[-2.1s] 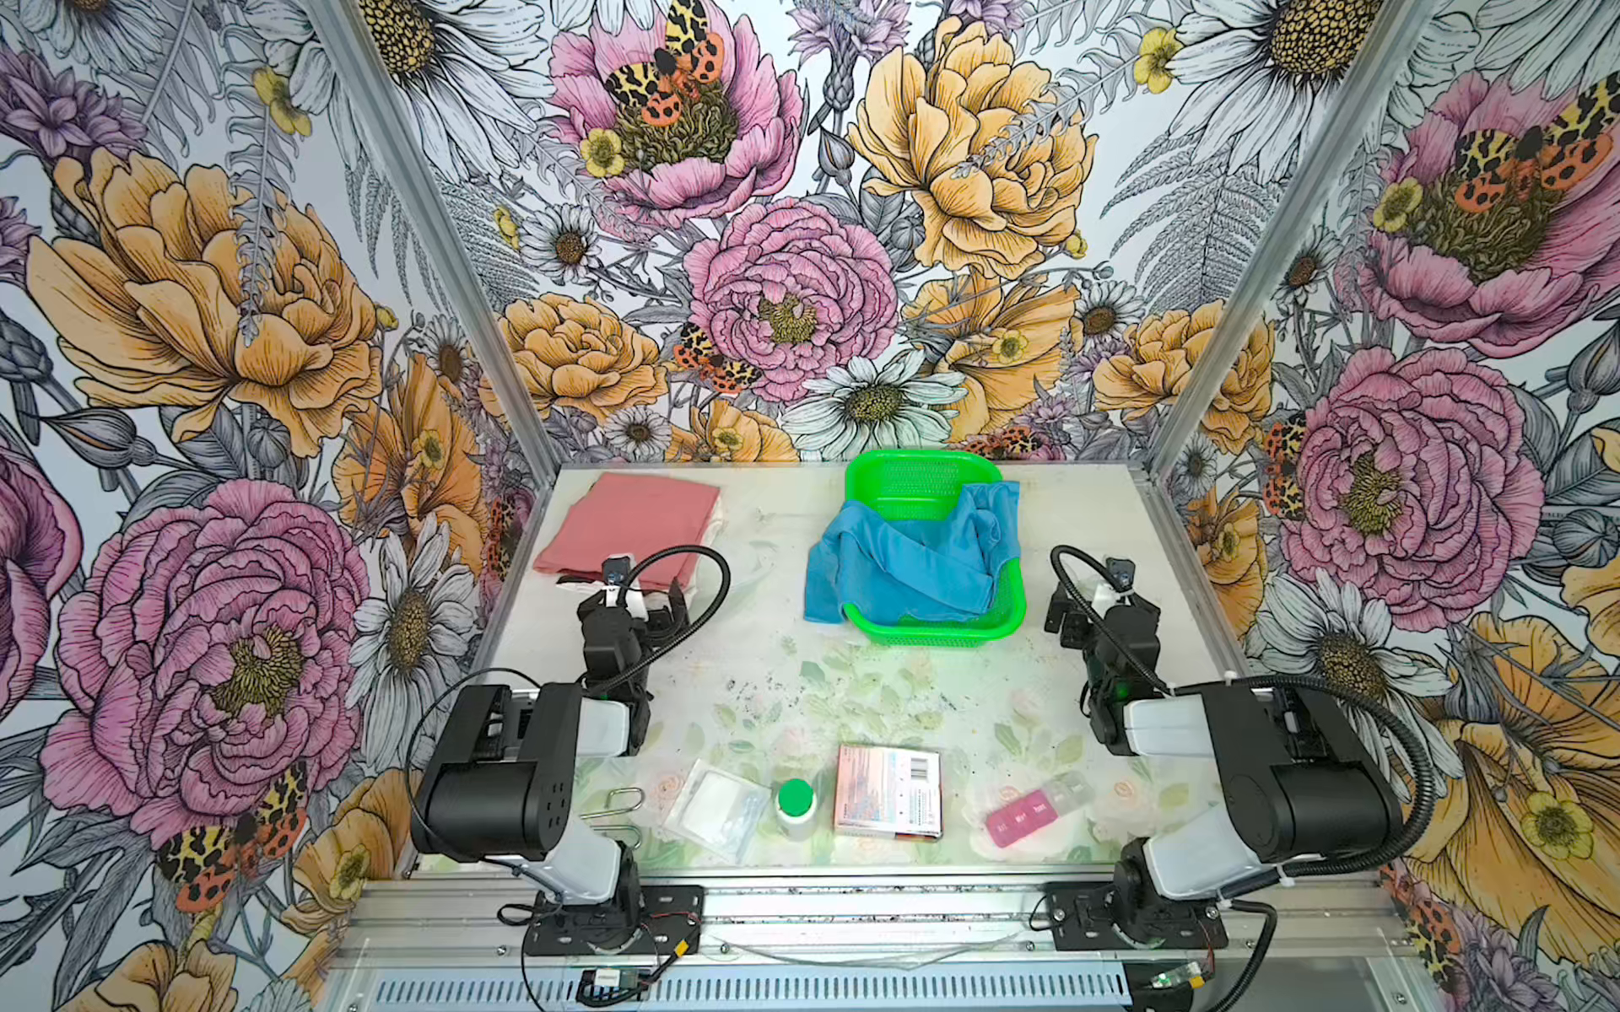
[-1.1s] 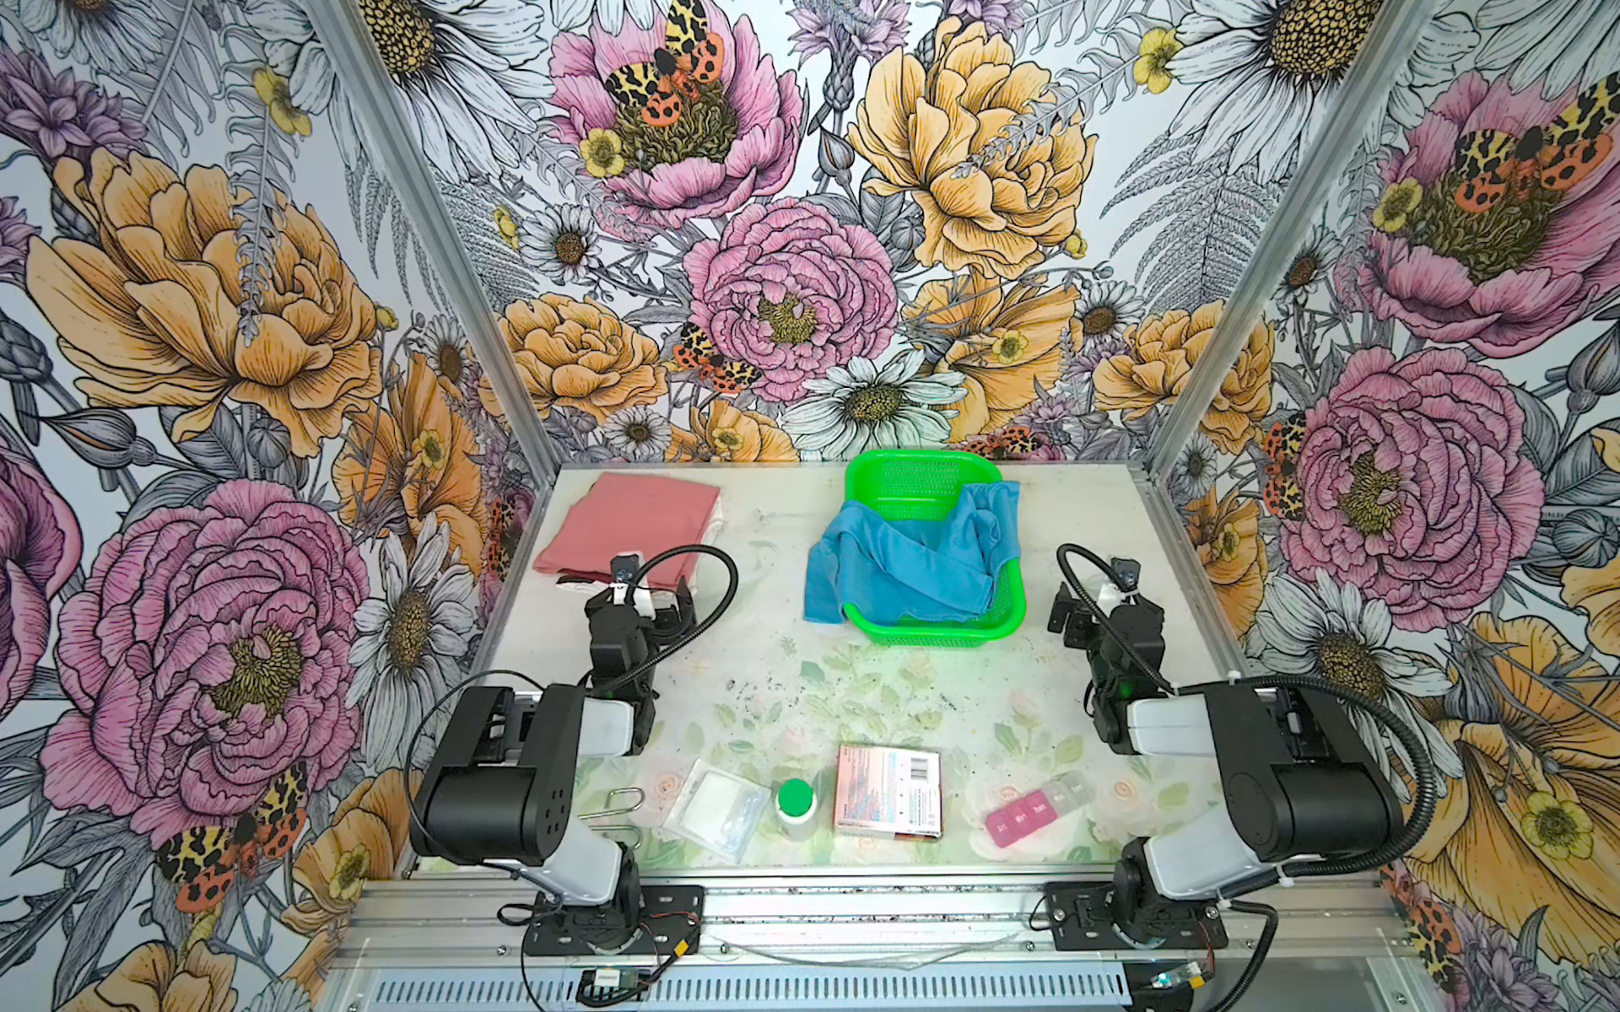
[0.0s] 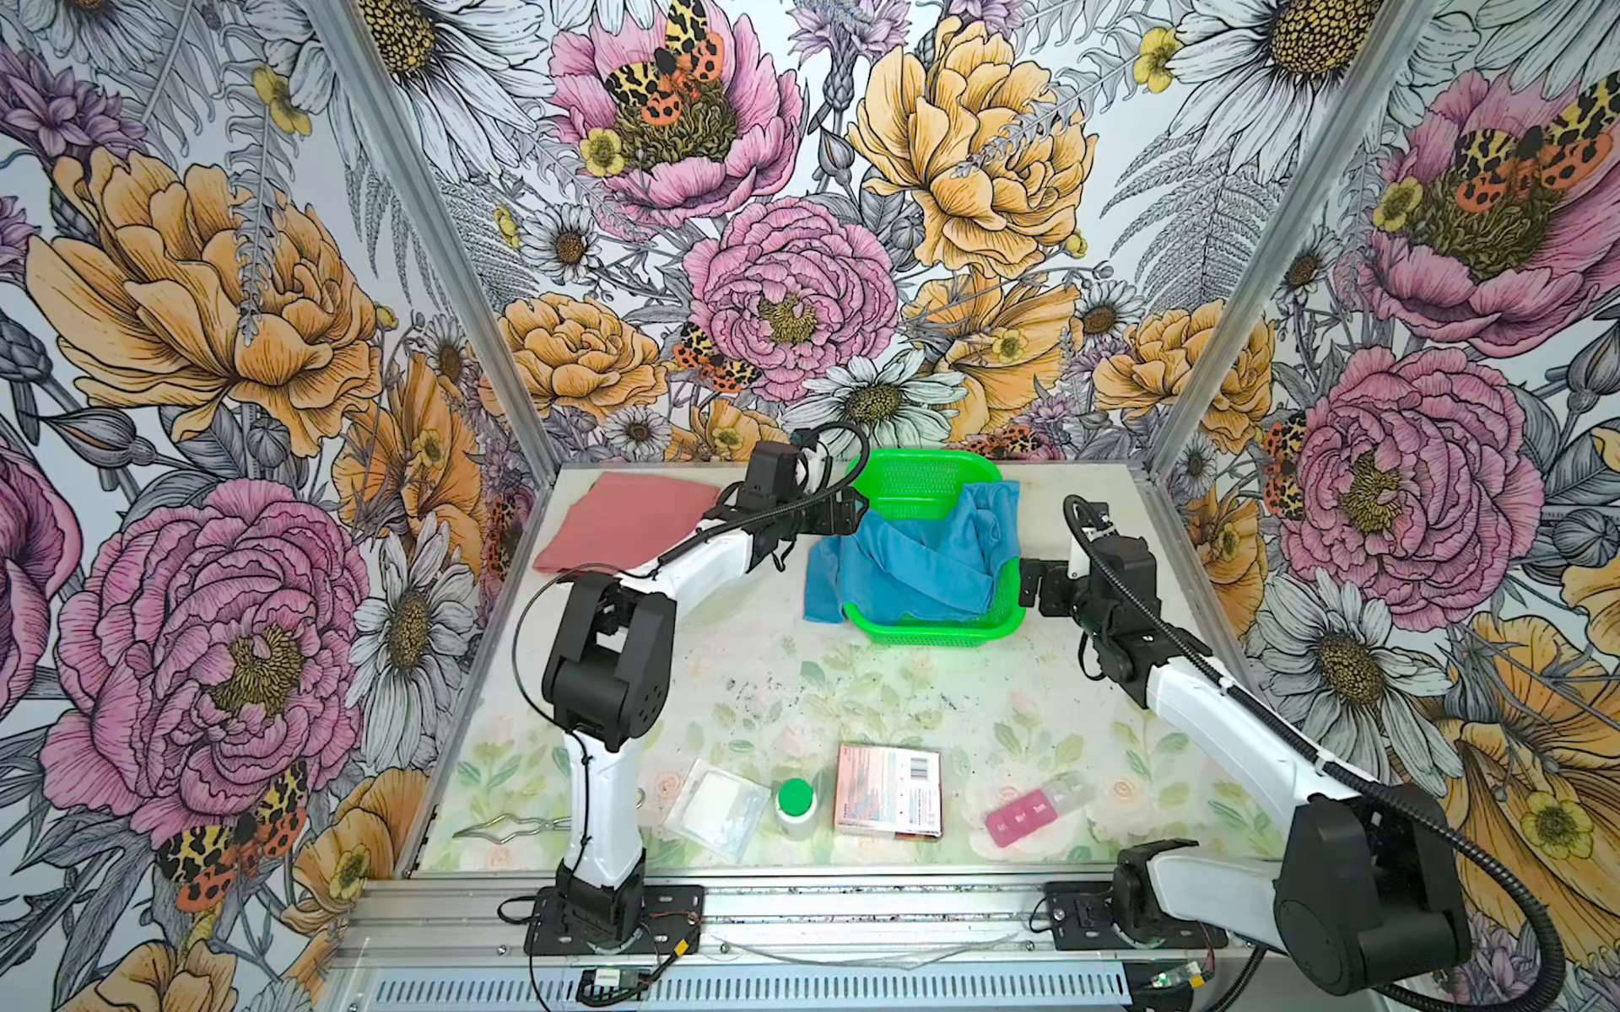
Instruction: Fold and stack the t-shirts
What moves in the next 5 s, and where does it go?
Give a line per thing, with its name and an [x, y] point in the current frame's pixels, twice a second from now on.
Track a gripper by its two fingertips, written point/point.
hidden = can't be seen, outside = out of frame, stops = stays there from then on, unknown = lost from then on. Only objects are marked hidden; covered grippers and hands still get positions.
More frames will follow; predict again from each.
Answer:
blue t-shirt: [914, 557] [914, 557] [914, 556] [914, 545] [874, 505] [626, 507] [711, 547] [821, 549] [800, 549] [811, 553] [847, 543]
green plastic basket: [929, 544] [929, 544] [928, 544] [927, 544] [929, 544] [936, 545] [998, 553] [1091, 558] [1132, 541] [1160, 518] [1157, 517]
robot's left gripper: [819, 502]/[867, 504] [843, 537]/[860, 534] [842, 527]/[856, 525] [850, 518]/[852, 518] [818, 412]/[820, 412] [612, 380]/[615, 380] [695, 430]/[697, 430] [763, 446]/[765, 446] [761, 445]/[763, 445] [796, 457]/[797, 458] [860, 447]/[861, 448]
robot's right gripper: [1024, 562]/[1091, 564] [1027, 571]/[1095, 573] [1023, 574]/[1090, 575] [1018, 575]/[1085, 575] [993, 580]/[1055, 578] [910, 538]/[966, 540] [1011, 528]/[1069, 540] [946, 523]/[1004, 516] [940, 562]/[992, 560] [957, 502]/[1003, 505] [877, 588]/[904, 564]

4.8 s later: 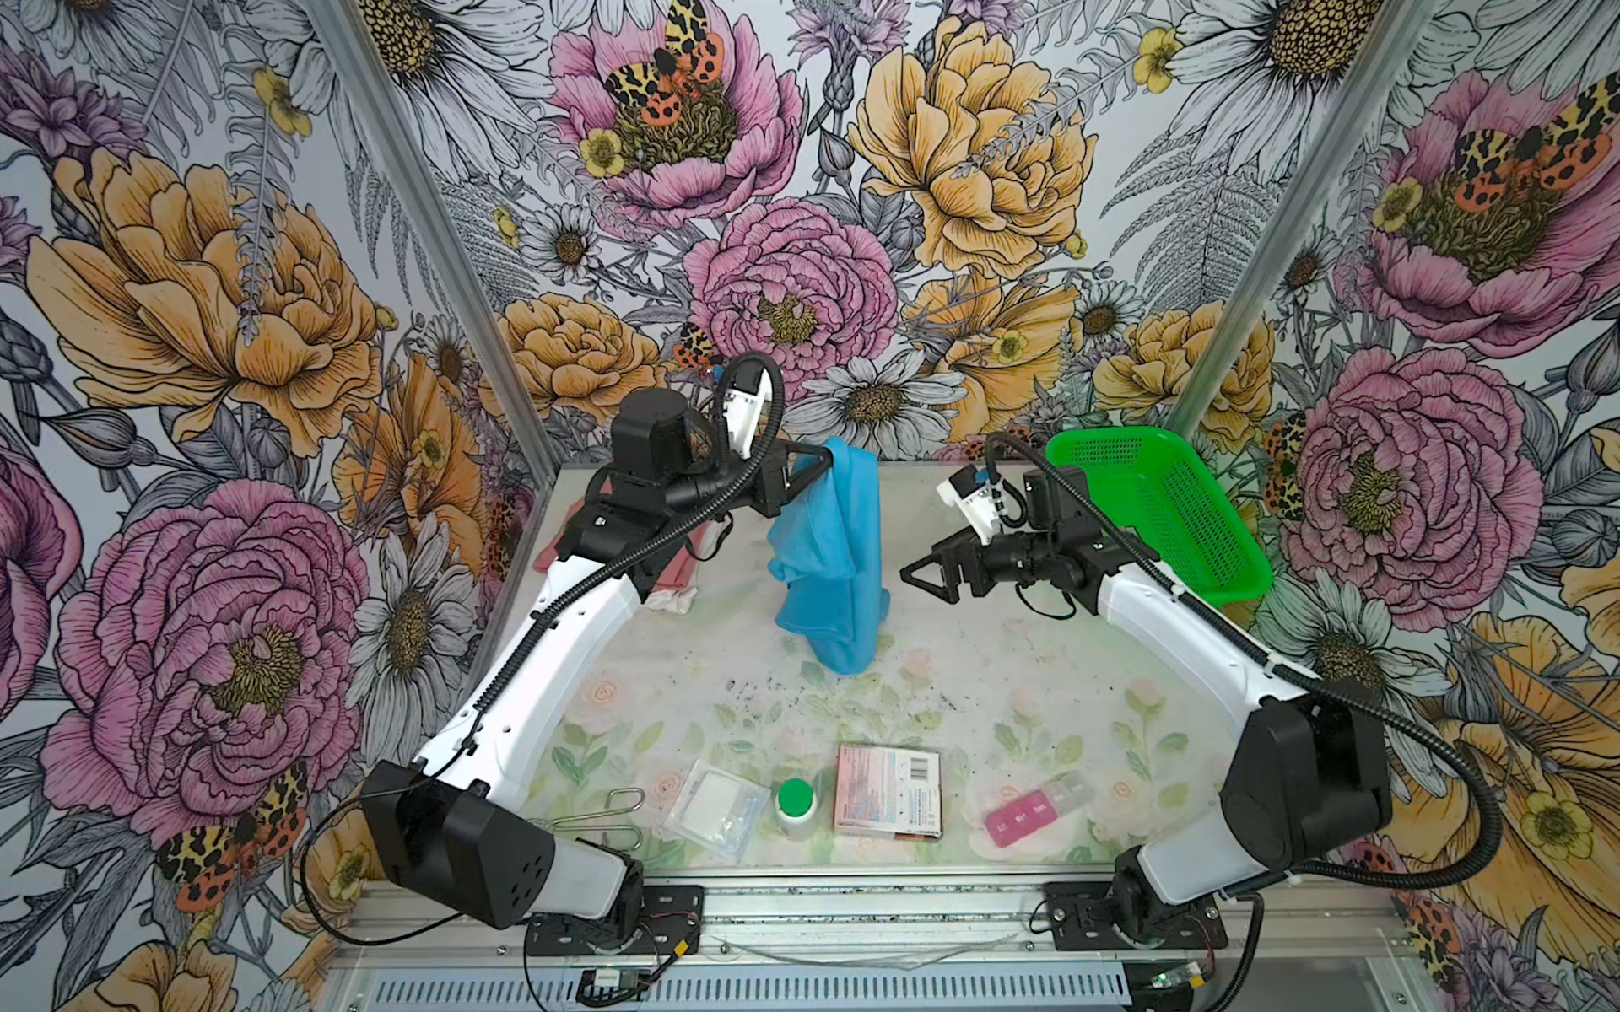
blue t-shirt: [833, 552] [876, 525] [884, 518] [866, 544] [866, 544] [863, 541] [913, 559] [932, 568] stops
robot's left gripper: [834, 456]/[836, 457] [849, 432]/[850, 432] [765, 534]/[796, 520] [738, 529]/[774, 507] [714, 530]/[748, 507] [721, 534]/[755, 512] [776, 567]/[811, 547] [805, 607]/[828, 595] [812, 616]/[834, 610] [800, 605]/[832, 598] [807, 598]/[809, 597]
robot's right gripper: [901, 574]/[932, 552] [926, 559]/[928, 558] [911, 472]/[960, 463] [886, 608]/[928, 592] [893, 598]/[918, 590] [938, 508]/[941, 507] [1001, 479]/[1004, 478] [1067, 541]/[1070, 540] [1067, 555]/[1069, 555] stops

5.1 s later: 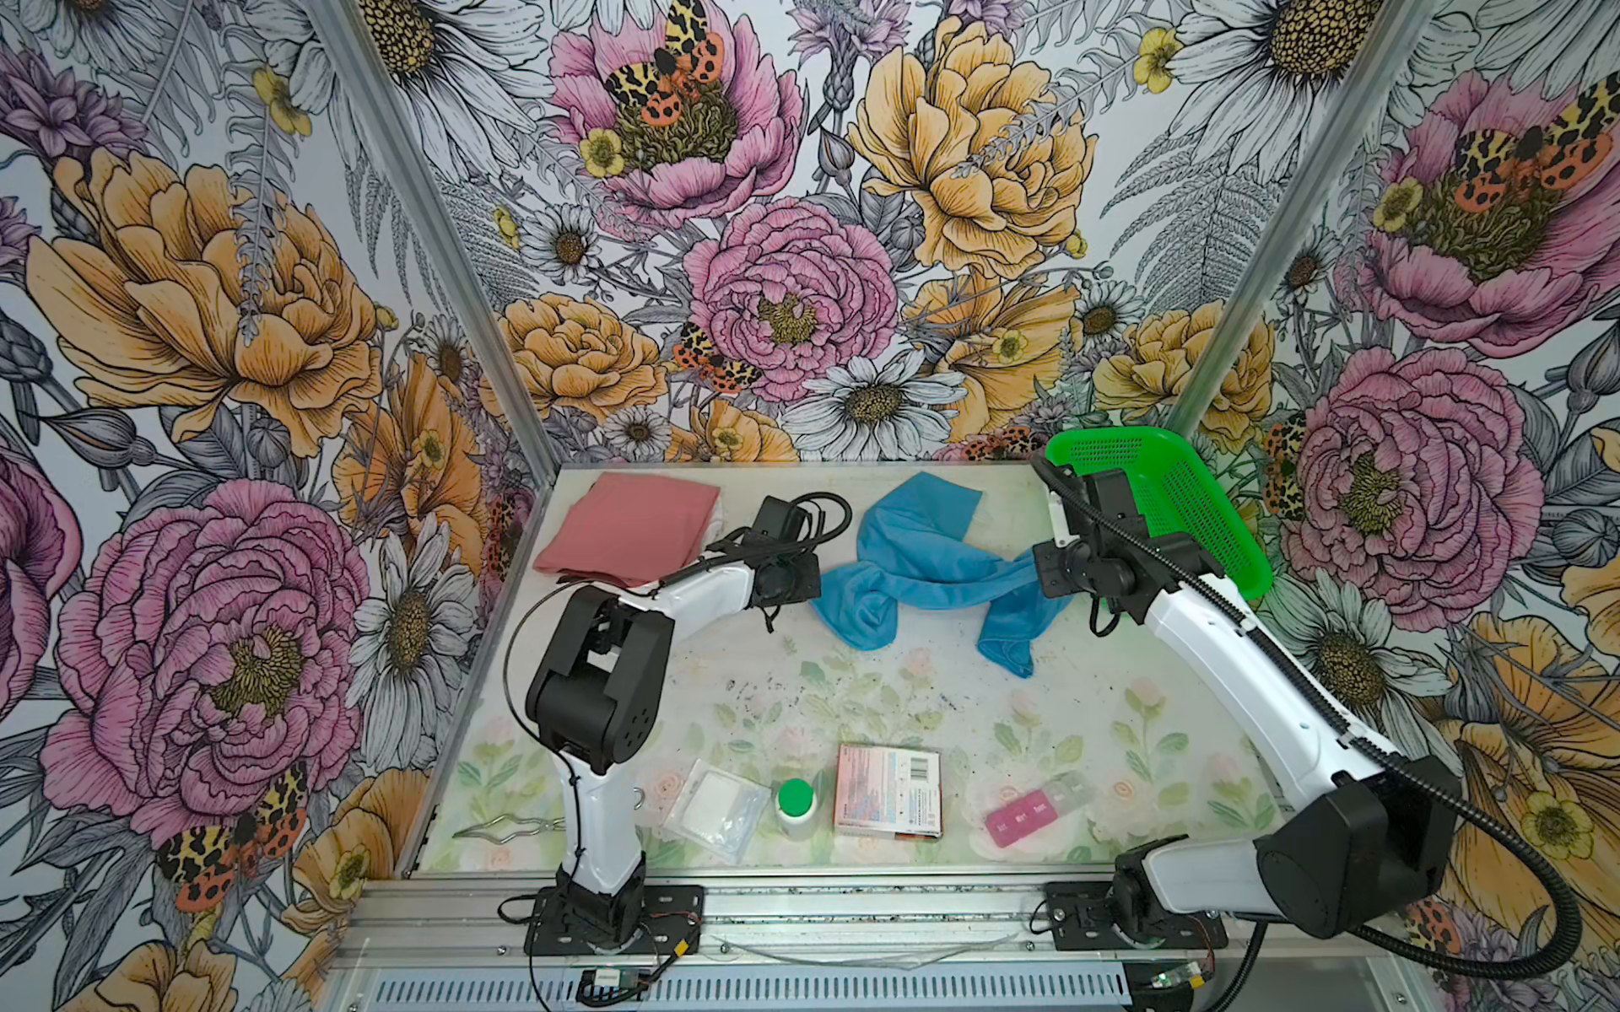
blue t-shirt: [929, 569] [906, 481] [815, 498] [849, 518] [868, 438] [892, 556] [901, 589] [901, 589] [900, 585] [892, 561] [894, 554]
robot's left gripper: [803, 583]/[804, 583] [696, 363]/[698, 363] [641, 334]/[643, 335] [693, 318]/[694, 318] [684, 356]/[685, 356] [746, 611]/[747, 611] [745, 605]/[747, 605] [733, 593]/[734, 593] [731, 591]/[732, 591] [721, 570]/[723, 570] [725, 553]/[726, 553]
robot's right gripper: [1062, 558]/[1064, 557] [1061, 442]/[1064, 442] [1081, 438]/[1084, 437] [1019, 394]/[1022, 394] [1073, 400]/[1076, 400] [1028, 615]/[1078, 613] [1024, 693]/[1071, 704] [1042, 723]/[1064, 732] [1033, 729]/[1035, 730] [1062, 652]/[1065, 653] [1066, 634]/[1069, 635]

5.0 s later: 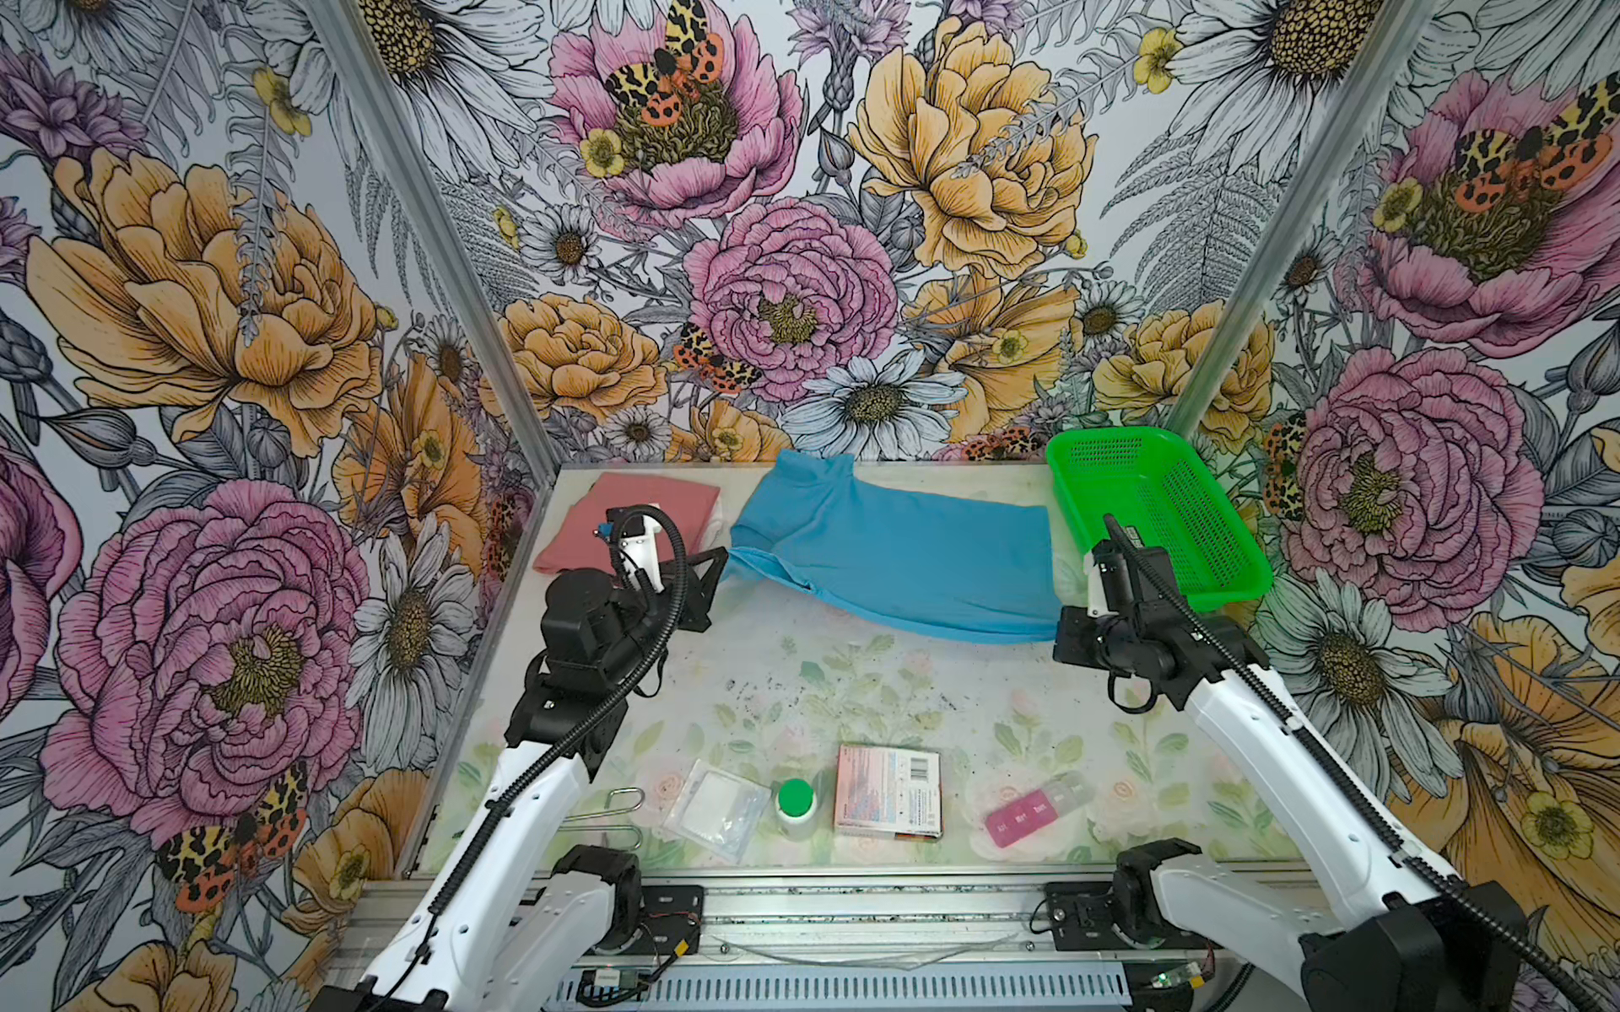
blue t-shirt: [894, 554] [894, 574] [894, 572] [881, 524] [898, 564] [899, 584] stops
robot's left gripper: [725, 553]/[726, 553] [748, 589]/[750, 589] [756, 528]/[758, 528] [723, 474]/[724, 473] [718, 517]/[720, 517] [729, 549]/[731, 549] [740, 546]/[741, 546] [749, 527]/[750, 527] [744, 523]/[767, 514] [709, 622]/[754, 599] [727, 679]/[754, 663]
robot's right gripper: [1066, 634]/[1069, 635] [1081, 661]/[1084, 662] [1065, 619]/[1067, 619] [1046, 467]/[1048, 468] [1081, 661]/[1084, 662] [1077, 686]/[1079, 687] [1052, 639]/[1054, 640] [1054, 637]/[1056, 638] [1050, 631]/[1081, 645] [1033, 666]/[1085, 685] [1048, 683]/[1079, 696]

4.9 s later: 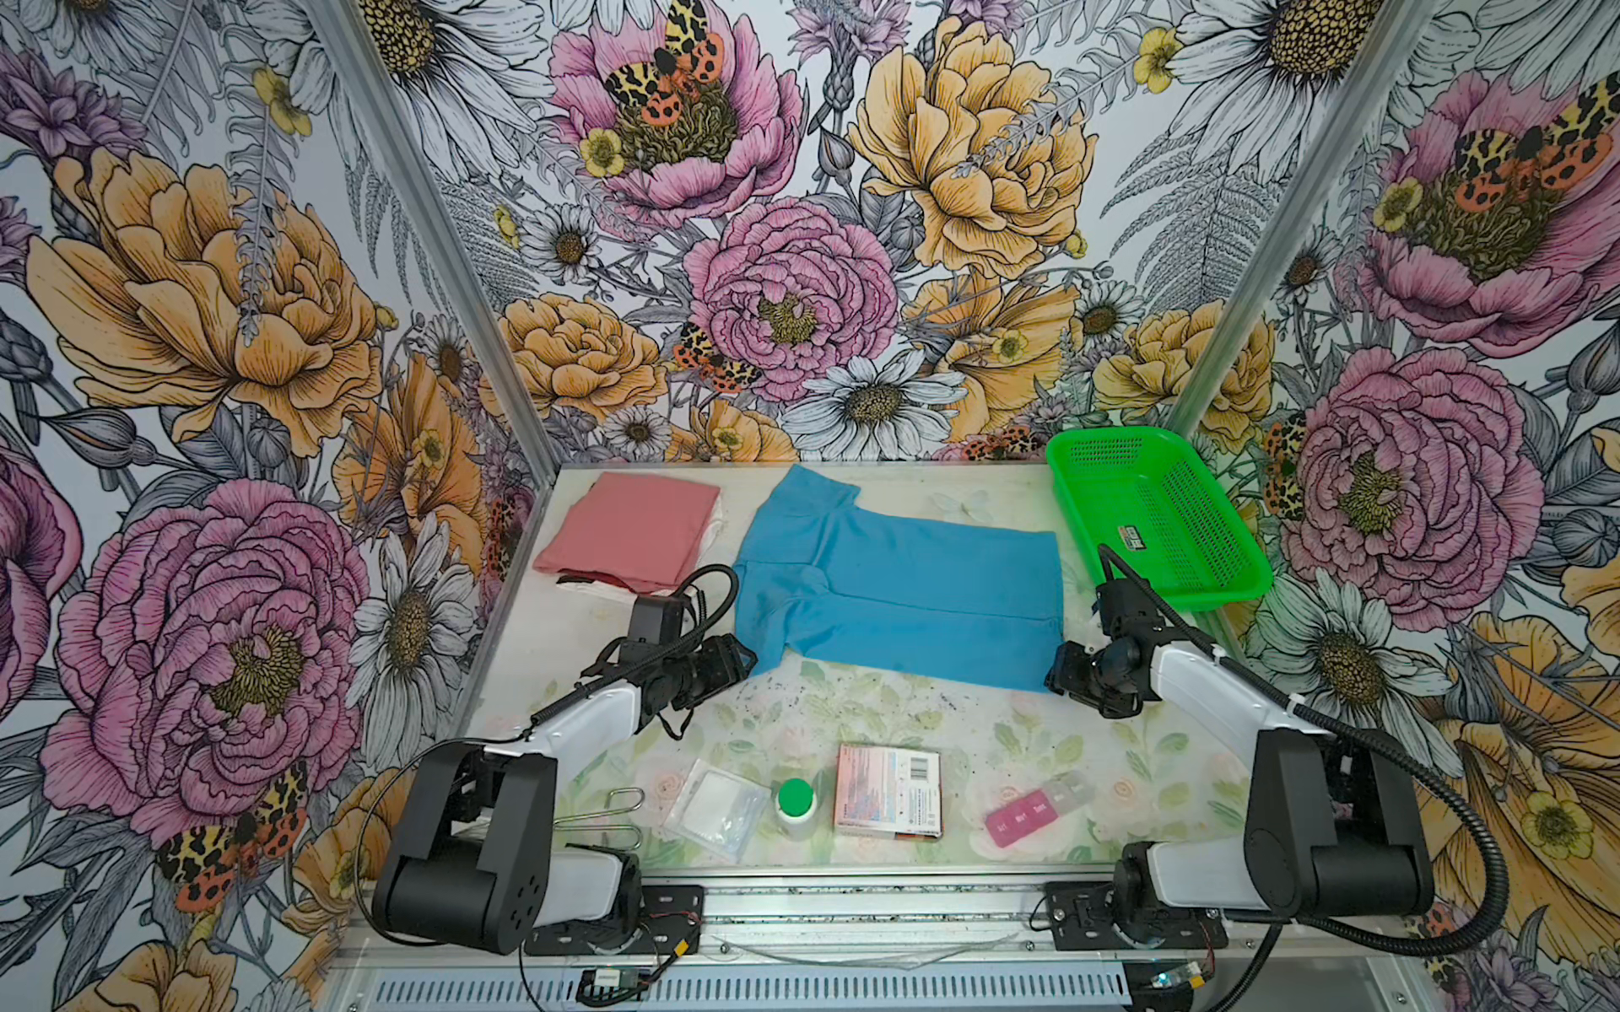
blue t-shirt: [894, 587] [894, 587] [902, 589] [902, 606] [901, 610] [897, 612] [886, 620] stops
robot's left gripper: [723, 677]/[755, 659] [744, 675]/[745, 674] [723, 622]/[725, 622] [666, 632]/[729, 617] [756, 635]/[808, 622] [748, 667]/[797, 647] [738, 665]/[792, 646] [745, 544]/[794, 526] [749, 538]/[796, 523] [744, 561]/[793, 545] [745, 543]/[793, 528]
robot's right gripper: [1047, 682]/[1081, 696] [1055, 690]/[1057, 691] [1091, 672]/[1093, 673] [1072, 663]/[1123, 684] [1002, 648]/[1062, 663] [966, 665]/[1026, 673] [984, 680]/[1045, 694] [1001, 559]/[1043, 570] [1014, 554]/[1042, 560] [1020, 541]/[1040, 544] [1030, 541]/[1037, 542]

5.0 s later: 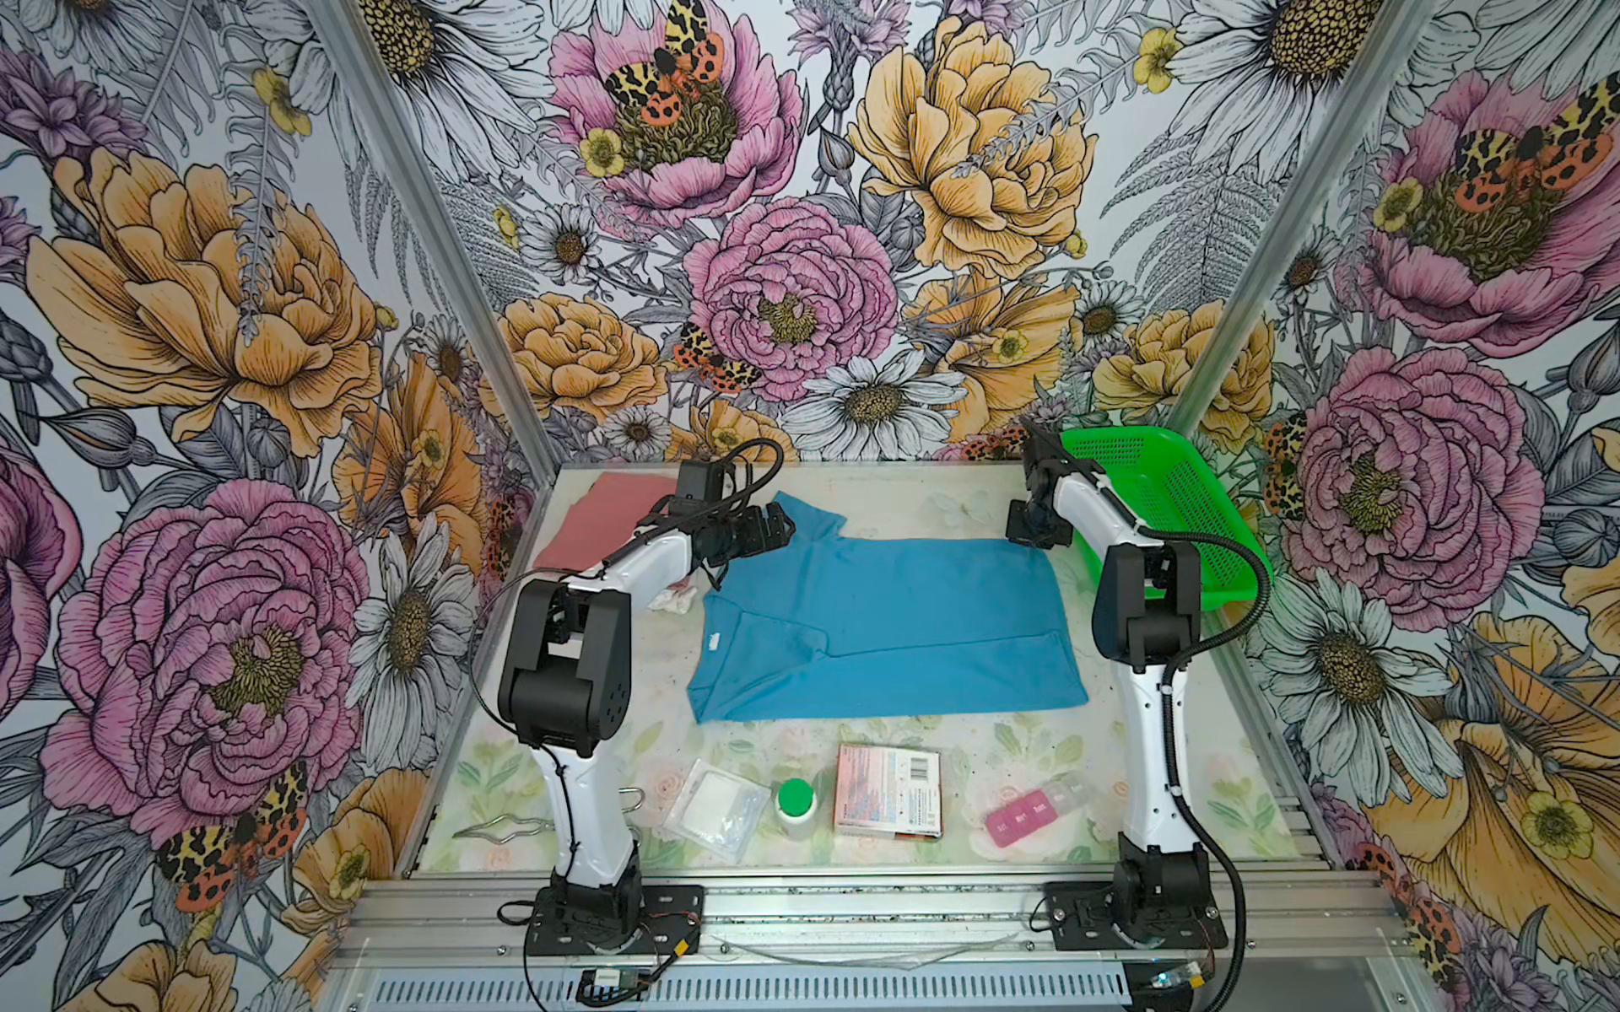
blue t-shirt: [886, 620] [886, 620] [886, 620] [886, 620] [886, 620] [886, 619] [886, 619] [886, 626] [886, 638] [886, 650] [888, 659]
robot's left gripper: [745, 543]/[793, 528] [755, 506]/[801, 493] [758, 499]/[789, 494] [766, 497]/[789, 493] [777, 503]/[796, 500] [782, 506]/[784, 506] [770, 482]/[771, 482] [759, 521]/[761, 521] [755, 565]/[756, 565] [740, 587]/[742, 587] [719, 611]/[734, 608]
robot's right gripper: [1030, 541]/[1037, 542] [1026, 539]/[1028, 539] [1014, 536]/[1016, 536] [1023, 536]/[1026, 536] [1025, 535]/[1027, 535] [1024, 537]/[1026, 537] [1018, 531]/[1020, 531] [1044, 558]/[1046, 559] [1045, 589]/[1047, 589] [1066, 614]/[1068, 615] [1062, 620]/[1090, 626]

